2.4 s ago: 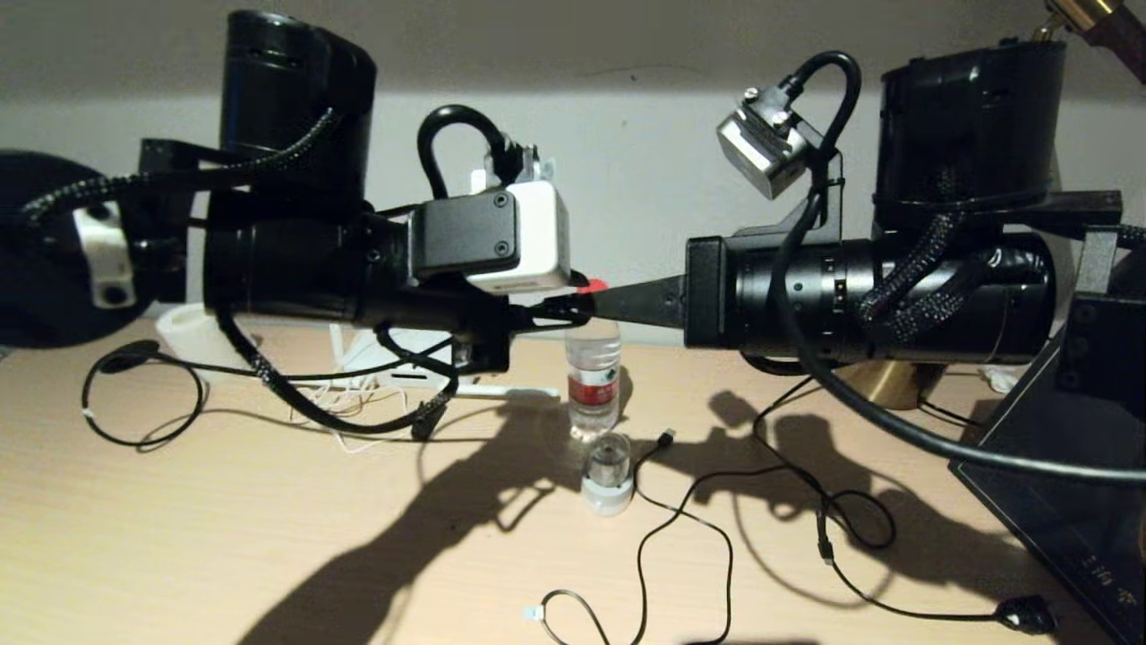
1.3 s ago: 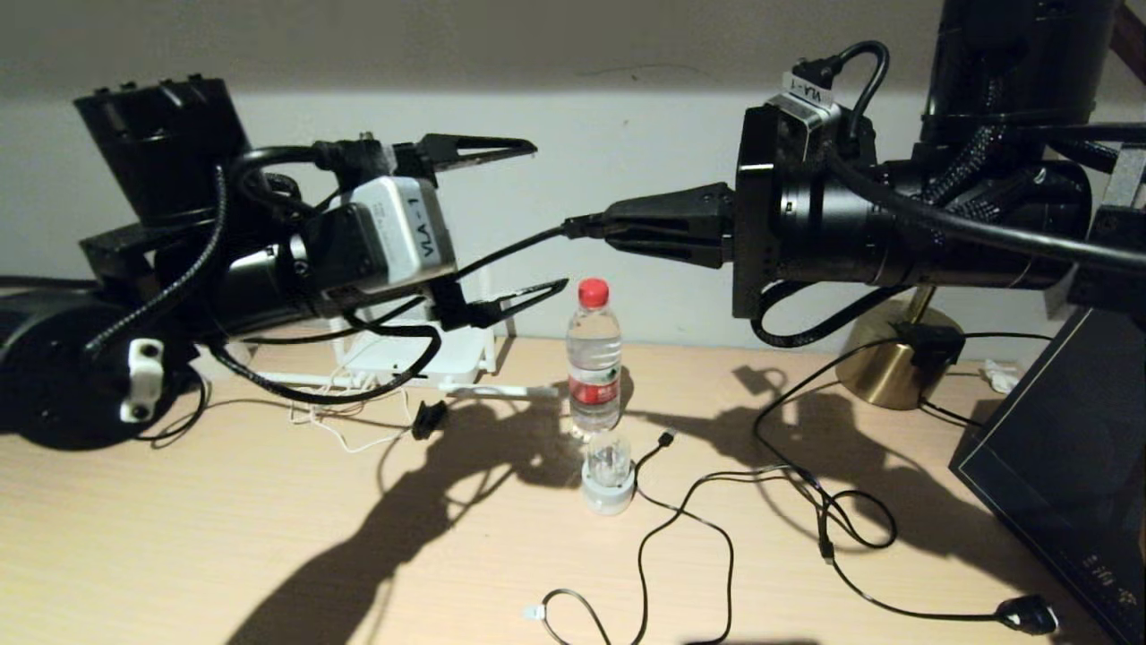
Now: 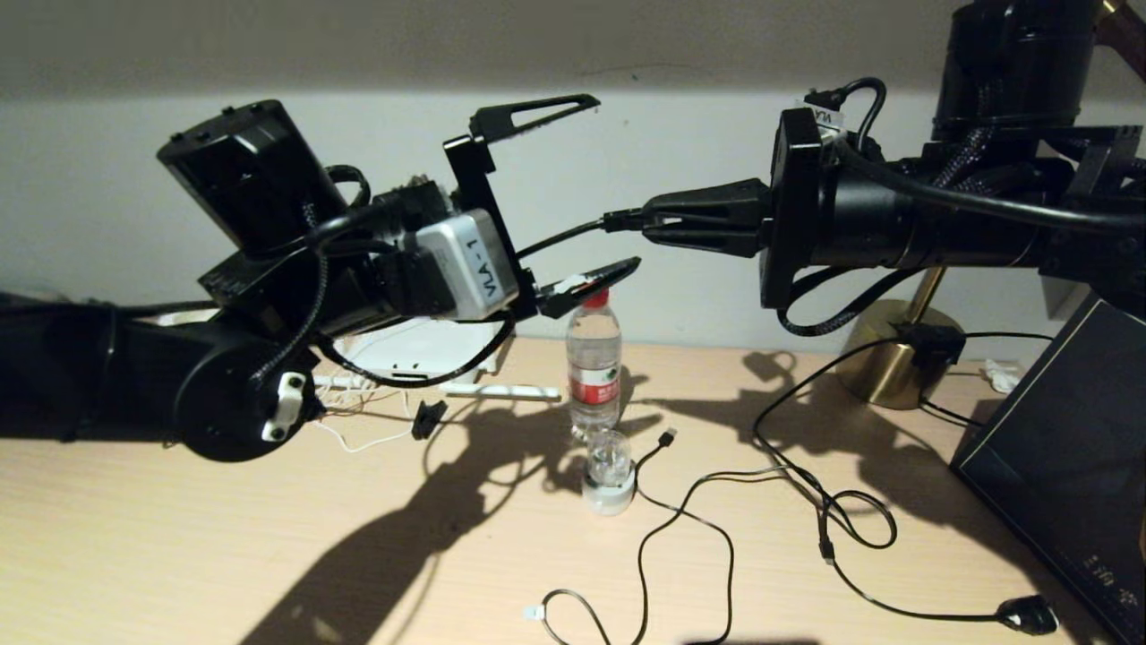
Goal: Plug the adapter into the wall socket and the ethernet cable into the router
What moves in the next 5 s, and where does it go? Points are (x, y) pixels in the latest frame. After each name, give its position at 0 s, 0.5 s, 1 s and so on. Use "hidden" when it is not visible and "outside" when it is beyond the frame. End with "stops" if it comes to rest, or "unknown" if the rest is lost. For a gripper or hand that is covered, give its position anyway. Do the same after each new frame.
black ethernet cable: (313, 335) (313, 335) (314, 335) (315, 335) (318, 335) (320, 334) (307, 336) (266, 347) (235, 355) (219, 371) (202, 389)
robot's left gripper: (582, 198) (588, 204) (589, 203) (590, 207) (595, 219) (601, 222) (589, 218) (470, 199) (422, 219) (385, 299) (364, 349)
robot's right gripper: (674, 220) (675, 218) (679, 214) (680, 213) (684, 211) (686, 210) (687, 212) (728, 232) (847, 328) (1063, 392) outside

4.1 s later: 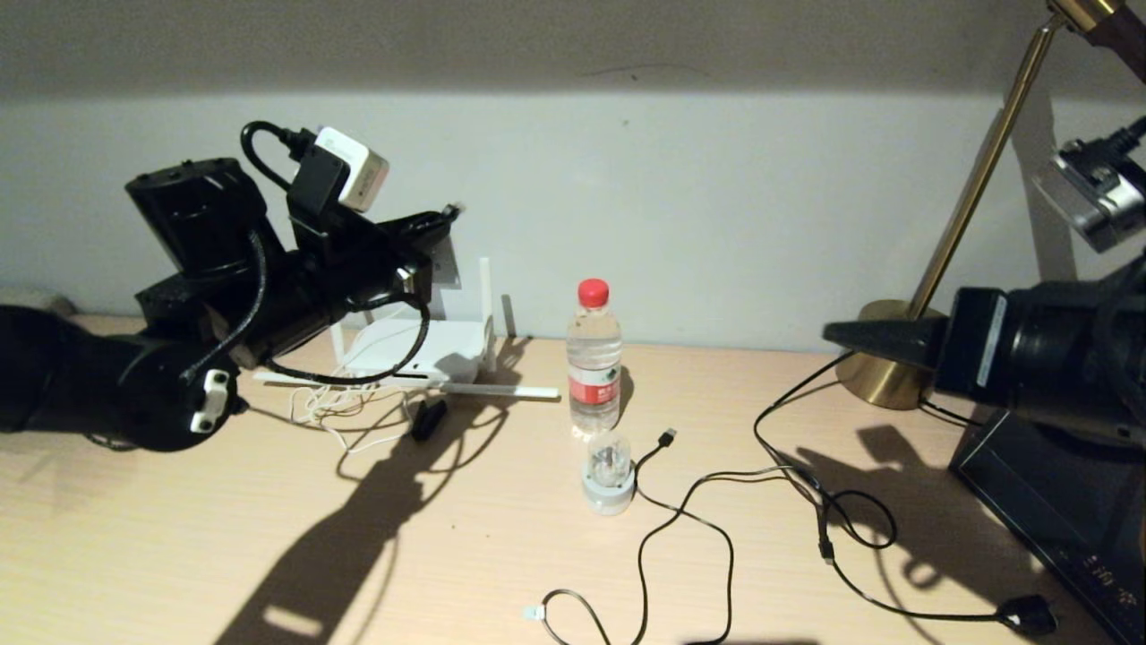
black ethernet cable: (233, 357) (216, 374) (200, 391) (193, 400) (194, 402) (195, 404) (194, 408) (193, 415) (194, 421) stops
robot's left gripper: (418, 228) (381, 304) (362, 355) (356, 369) (365, 375) (362, 379) (354, 389) (364, 399) (370, 399) (373, 402) (379, 402)
robot's right gripper: (869, 346) (1101, 392) outside outside outside outside stops

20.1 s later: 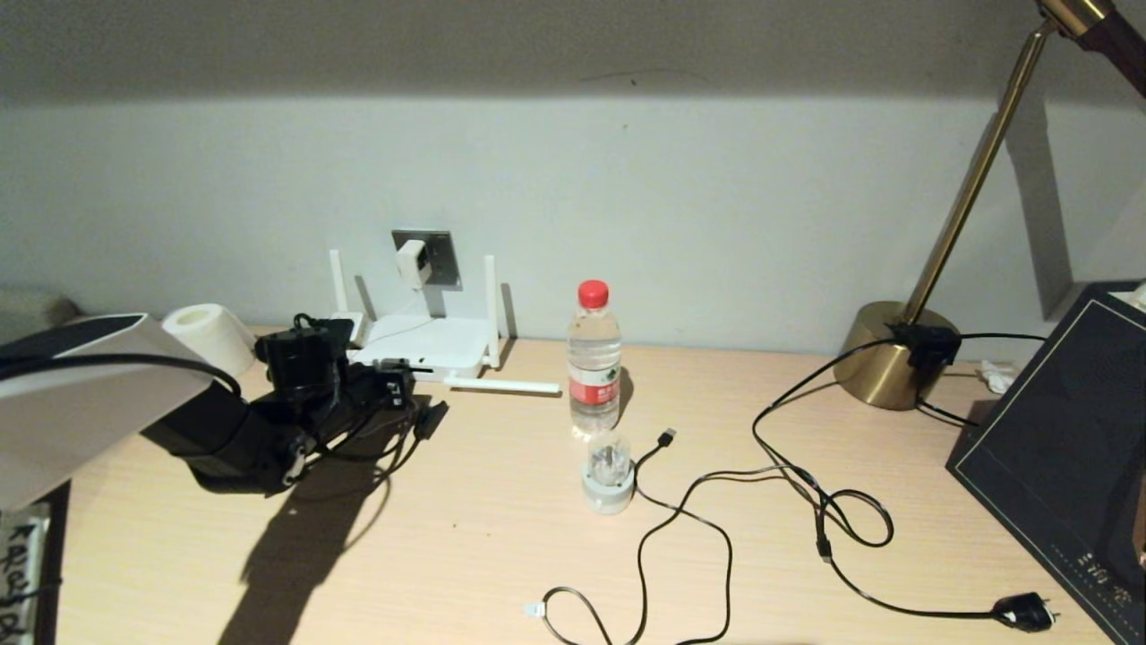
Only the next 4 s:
robot's left gripper: (377, 374) (377, 372) (374, 374) (370, 376) (357, 366) (289, 306) outside outside outside

